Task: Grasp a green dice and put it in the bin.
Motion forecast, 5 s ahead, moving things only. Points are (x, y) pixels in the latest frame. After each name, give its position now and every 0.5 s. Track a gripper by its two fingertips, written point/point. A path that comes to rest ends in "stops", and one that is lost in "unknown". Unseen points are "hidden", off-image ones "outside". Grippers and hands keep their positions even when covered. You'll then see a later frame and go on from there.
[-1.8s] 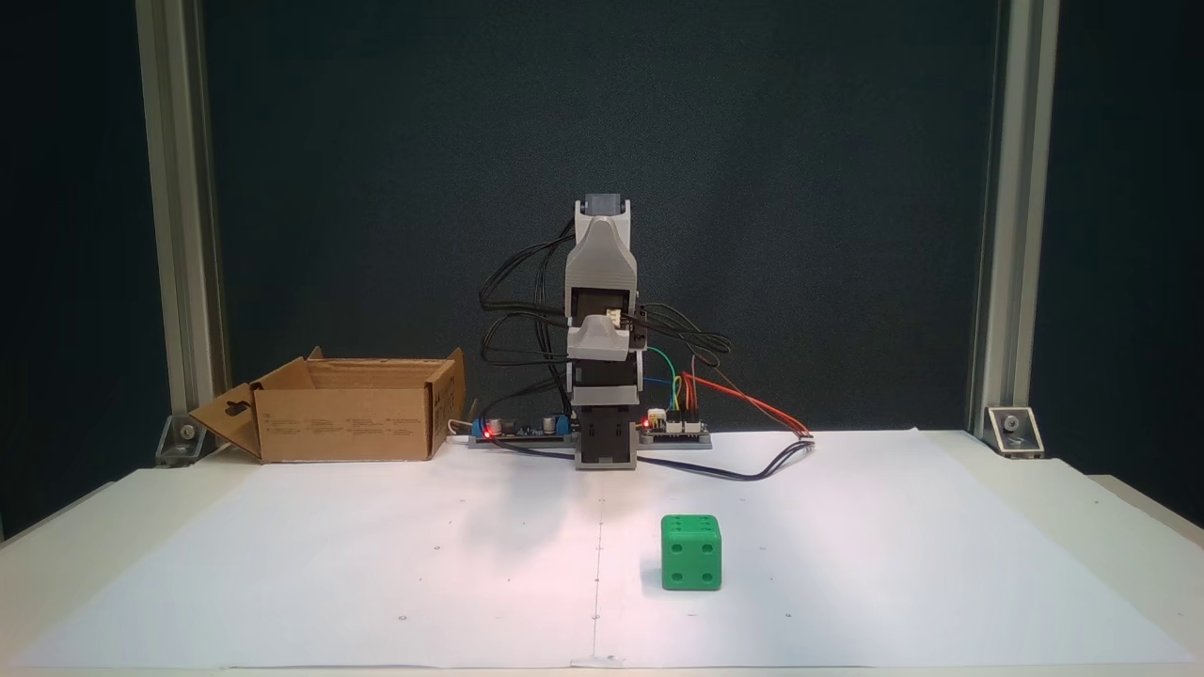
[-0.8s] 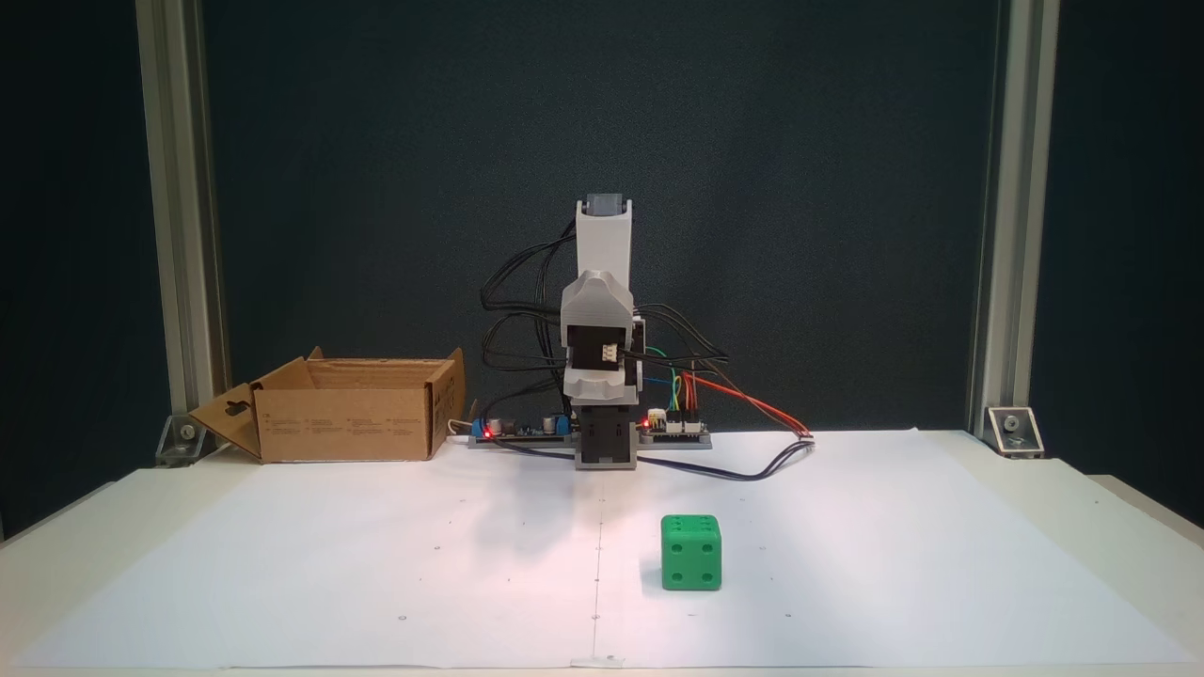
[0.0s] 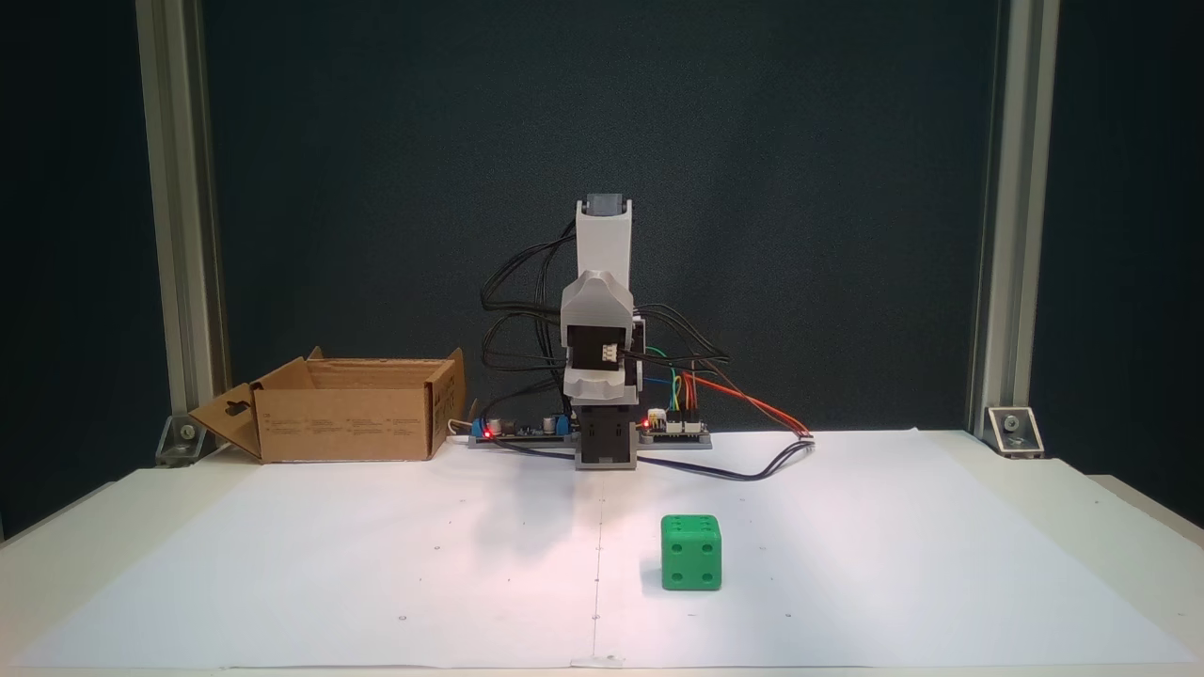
gripper: (609, 239)/(605, 316) (612, 252)/(602, 335) (614, 242)/(601, 322) (625, 260)/(622, 310) (699, 324)/(697, 349) (748, 401)/(737, 410) (766, 427)/(752, 436) (763, 470)/(750, 471) (763, 537)/(750, 527) (738, 580)/(731, 558) (728, 607)/(723, 580)

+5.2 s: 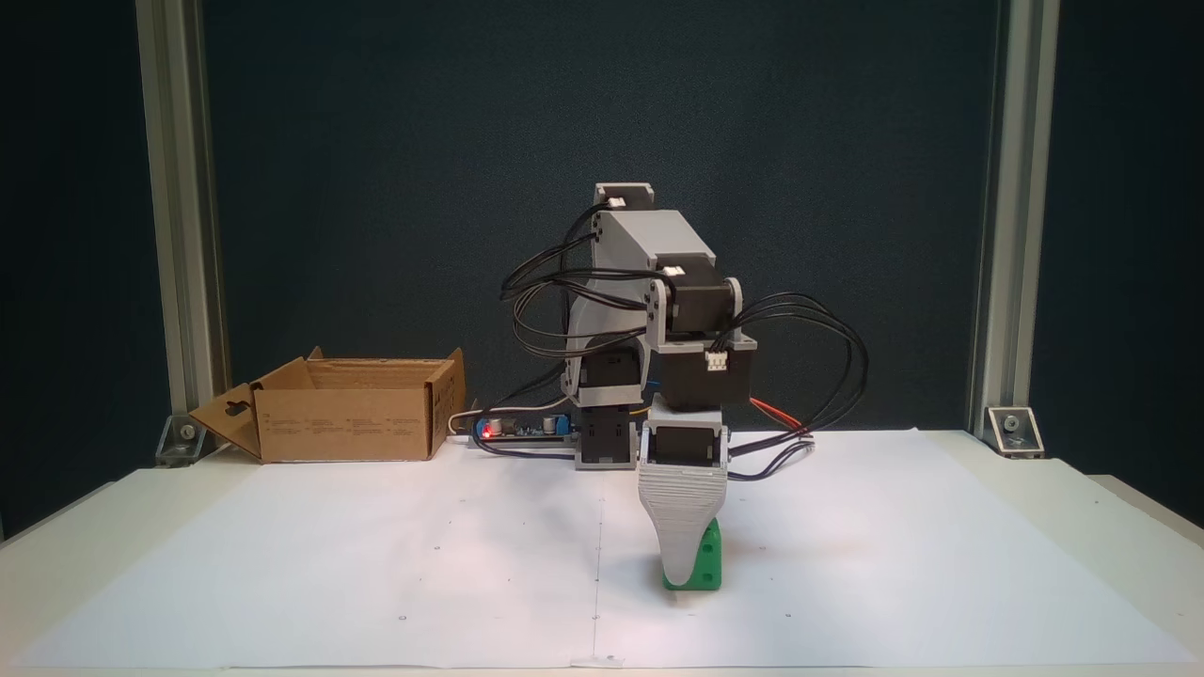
green dice: (690, 553) (690, 553) (690, 553) (668, 458) (607, 359) (448, 325) (393, 359) (373, 389) hidden hidden hidden
gripper: (729, 611)/(724, 584) (731, 628)/(726, 600) (733, 628)/(730, 611) (714, 609)/(713, 595) (620, 351)/(633, 368) (339, 323)/(371, 341) (332, 338)/(359, 350) (299, 380)/(326, 392) (265, 304)/(306, 340) (243, 139)/(285, 220) (535, 175)/(549, 261)

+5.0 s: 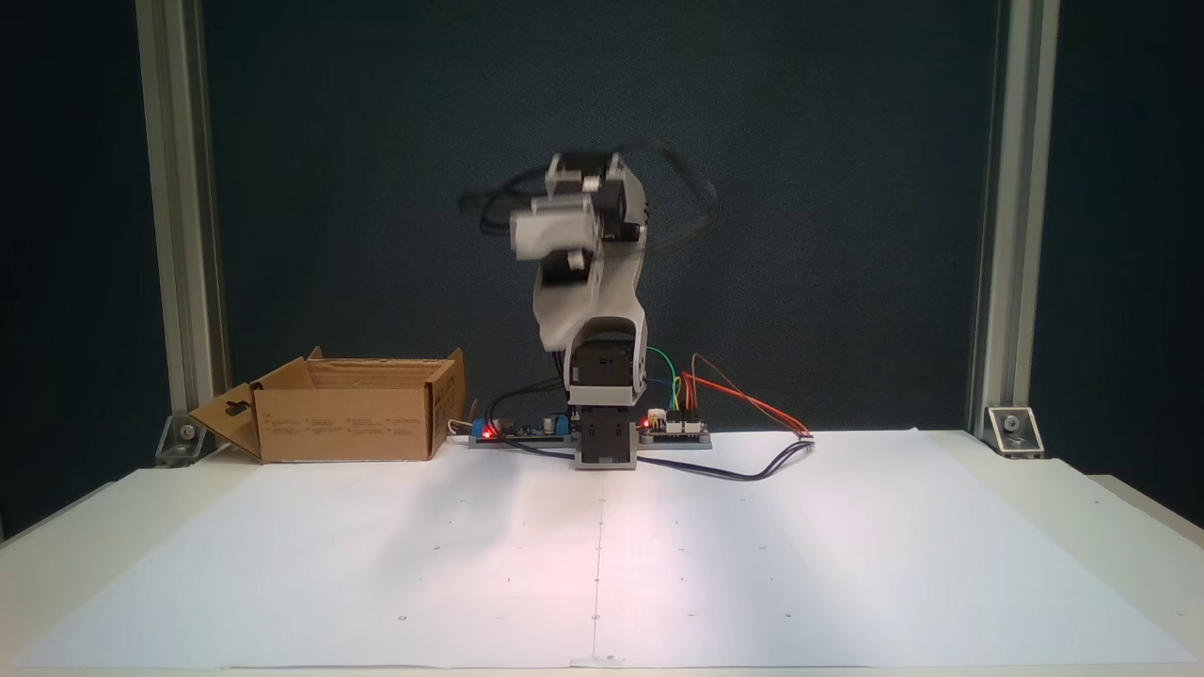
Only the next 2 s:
gripper: (535, 175)/(549, 261) (582, 43)/(588, 138) (610, 132)/(610, 214) (607, 180)/(601, 248) (604, 191)/(595, 255)

